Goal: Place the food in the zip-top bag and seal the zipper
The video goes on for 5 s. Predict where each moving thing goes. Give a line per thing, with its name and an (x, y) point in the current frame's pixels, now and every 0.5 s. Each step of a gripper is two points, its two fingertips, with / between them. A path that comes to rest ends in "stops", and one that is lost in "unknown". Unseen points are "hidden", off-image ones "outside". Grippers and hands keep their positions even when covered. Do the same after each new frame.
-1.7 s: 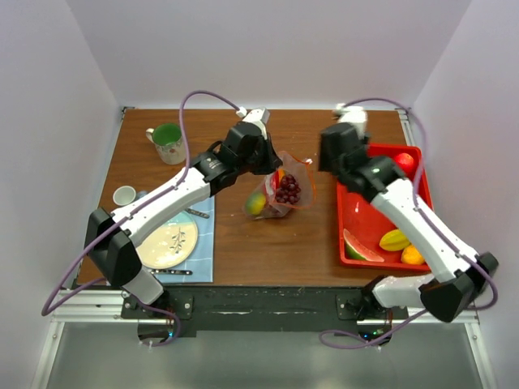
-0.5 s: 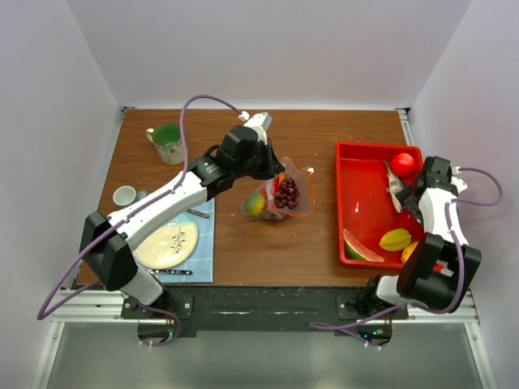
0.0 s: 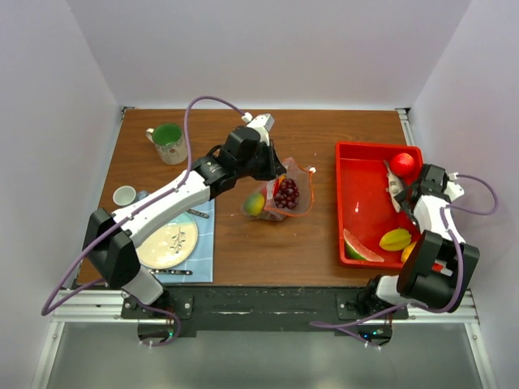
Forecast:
dark red apple: hidden hidden (312, 176) (297, 188) (287, 191) stops
yellow starfruit: (395, 240) (395, 240) (395, 240) (395, 240) (395, 240) (395, 240) (395, 240) (394, 240) (381, 216) (336, 186) (280, 182)
bunch of purple grapes: (286, 194) (286, 194) (286, 194) (283, 196) (280, 197) (279, 197) stops
robot's left gripper: (285, 170)/(285, 170) (285, 170)/(285, 170) (284, 169)/(284, 169) (282, 166)/(282, 166) (276, 161)/(276, 161) (270, 156)/(270, 156) stops
robot's right gripper: (404, 205)/(420, 227) (409, 205)/(422, 220) (345, 166)/(362, 176) (283, 178)/(304, 182) (303, 162)/(333, 171) (389, 206)/(412, 227) (396, 221)/(414, 243) (391, 226)/(404, 243) (392, 221)/(401, 231) (335, 176)/(346, 182) (276, 171)/(289, 174)

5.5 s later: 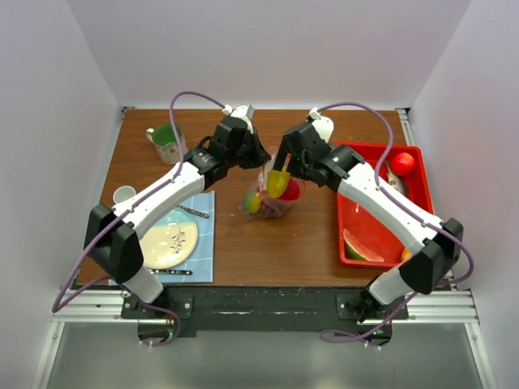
dark red apple: (287, 190) (287, 190) (279, 184) (266, 173) (267, 172) (270, 173) stops
yellow starfruit: (277, 182) (276, 182) (271, 187) (262, 196) stops
orange fruit: (413, 254) (413, 254) hidden hidden (413, 254) (413, 254) (413, 254) (415, 254) (414, 249) (413, 245) (383, 210)
green-yellow mango: (252, 203) (252, 203) (256, 207) (263, 214) stops
robot's left gripper: (269, 157)/(269, 157) (265, 157)/(265, 157) (261, 160)/(261, 160) (250, 161)/(250, 161) (245, 163)/(245, 163) (250, 167)/(250, 167) stops
robot's right gripper: (281, 163)/(308, 171) (301, 187)/(322, 192) (295, 178)/(295, 178) (289, 168)/(291, 169) (357, 171)/(383, 186) (389, 219)/(411, 240) (404, 225)/(422, 249) (405, 227)/(421, 251) (405, 235)/(422, 259) (404, 239)/(417, 258) (393, 209)/(405, 222)

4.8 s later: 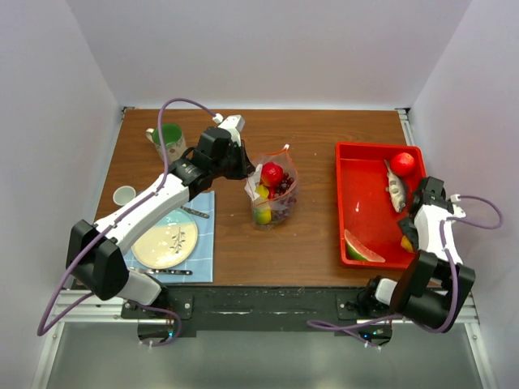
orange fruit: (412, 242) (349, 172) (271, 167) (273, 179) (275, 191) stops
red pomegranate: (402, 165) (402, 165) (402, 165) (402, 165) hidden hidden hidden hidden hidden hidden (344, 151)
robot's right gripper: (407, 236)/(415, 248) (343, 174)/(357, 183) (265, 169)/(282, 173) (268, 168)/(298, 174) (373, 145)/(397, 162) (388, 147)/(408, 165) (389, 159)/(408, 176) (395, 156)/(414, 172) (398, 158)/(413, 170) (401, 141)/(418, 155) (329, 145)/(350, 153)

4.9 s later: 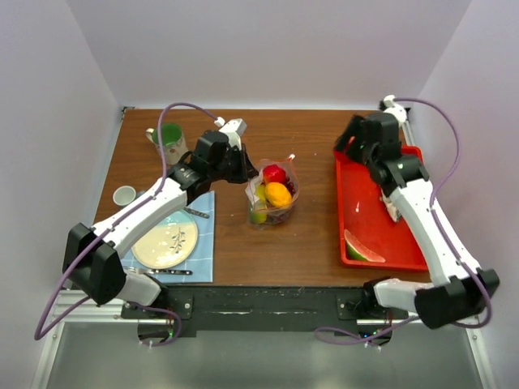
clear zip-top bag: (272, 191) (271, 193) (270, 193) (268, 192) (263, 188) (250, 189) (251, 191) (244, 197) (240, 197) stops
dark red apple: (274, 176) hidden (272, 177) (271, 175) (260, 172) hidden (247, 174) (224, 191) (220, 193) stops
yellow starfruit: (262, 194) (262, 194) (261, 197) hidden (252, 193) (240, 202) (241, 207) (242, 212) (237, 215) stops
orange fruit: (278, 194) (279, 195) (281, 196) (279, 195) (272, 191) hidden (260, 188) (253, 186) (246, 189) stops
red pomegranate: (354, 146) (276, 185) (264, 194) (263, 197) (263, 193) (257, 187) (250, 192) (261, 196) (255, 199) stops
green-yellow mango: (259, 213) (259, 213) (258, 213) (255, 213) (253, 214) (244, 219) (246, 216) (250, 222) stops
bunch of purple grapes: (281, 199) (279, 203) (277, 204) (276, 204) (272, 199) (259, 204) (252, 205) (227, 203) (227, 202) (229, 200) (230, 199)
robot's left gripper: (257, 173)/(257, 173) (256, 171)/(256, 171) (253, 171)/(253, 171) (251, 170)/(251, 170) (248, 170)/(248, 170) (247, 169)/(247, 169) (248, 178)/(248, 178) (249, 182)/(254, 181) (214, 165)/(223, 161) (195, 151)/(206, 149) (192, 142)/(202, 145)
robot's right gripper: (342, 141)/(362, 151) (265, 179)/(289, 179) (259, 169)/(291, 169) (283, 183)/(305, 182) (291, 180)/(291, 180) (274, 161)/(274, 161) (267, 155)/(267, 155) (247, 168)/(247, 168) (241, 169)/(241, 169) (238, 170)/(238, 170) (236, 172)/(236, 172)

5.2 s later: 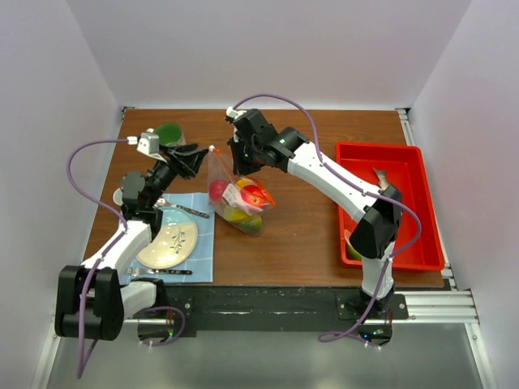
orange fruit: (246, 188) (244, 190) (241, 192) (239, 193) (242, 192) (248, 190) (246, 192) (241, 194) (237, 195) stops
red pomegranate: (253, 197) (251, 200) (247, 204) (246, 206) (249, 204) (255, 201) (255, 204) (249, 207) (244, 209) stops
robot's left gripper: (197, 144)/(206, 148) (195, 142)/(205, 148) (197, 145)/(206, 153) (196, 146)/(208, 154) (187, 140)/(197, 139) (184, 158)/(193, 150) (184, 157)/(192, 145) (196, 156)/(204, 144) (200, 159)/(207, 147) stops

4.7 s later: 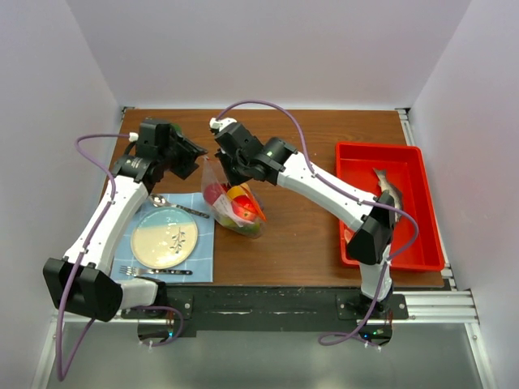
clear zip-top bag: (232, 199) (231, 199) (231, 199) (232, 200) (233, 200) (233, 200) (237, 202) (248, 205) (265, 213) (267, 216) (267, 217)
dark red apple: (215, 194) (214, 194) (213, 194) (214, 194) (216, 194) (216, 195) (221, 197) (230, 200) (245, 211) (245, 216) (243, 218)
yellow starfruit: (228, 219) (227, 219) (227, 219) (227, 219) (228, 219) (228, 219) (234, 223) (246, 225) (264, 235) (266, 241) (266, 244)
orange fruit: (238, 194) (236, 196) (236, 196) (238, 195) (241, 197) (242, 199) hidden (261, 208) (271, 215) stops
red pomegranate: (245, 207) (243, 209) (242, 209) (244, 209) (246, 209) (248, 210) (255, 210) (270, 211) (292, 220) (297, 223) (296, 224)
green-yellow mango: (247, 225) (247, 225) (247, 225) (247, 225) (247, 225) (248, 226) (251, 230) (260, 233) (277, 243) (279, 250) (280, 250)
robot's left gripper: (198, 165)/(206, 152) (201, 161)/(208, 149) (203, 164)/(210, 153) (208, 162)/(208, 162) (209, 160)/(209, 160) (209, 160)/(209, 160) (209, 161)/(209, 161) (194, 139)/(207, 136) (204, 142)/(211, 156) (222, 162)/(224, 178) (227, 165)/(228, 182)
robot's right gripper: (231, 178)/(231, 178) (230, 178)/(230, 178) (228, 180)/(228, 180) (228, 180)/(228, 180) (225, 181)/(241, 171) (218, 195)/(238, 176) (231, 187)/(231, 187) (248, 187)/(248, 187) (269, 196)/(269, 196) (269, 199)/(269, 199) (267, 200)/(267, 200)

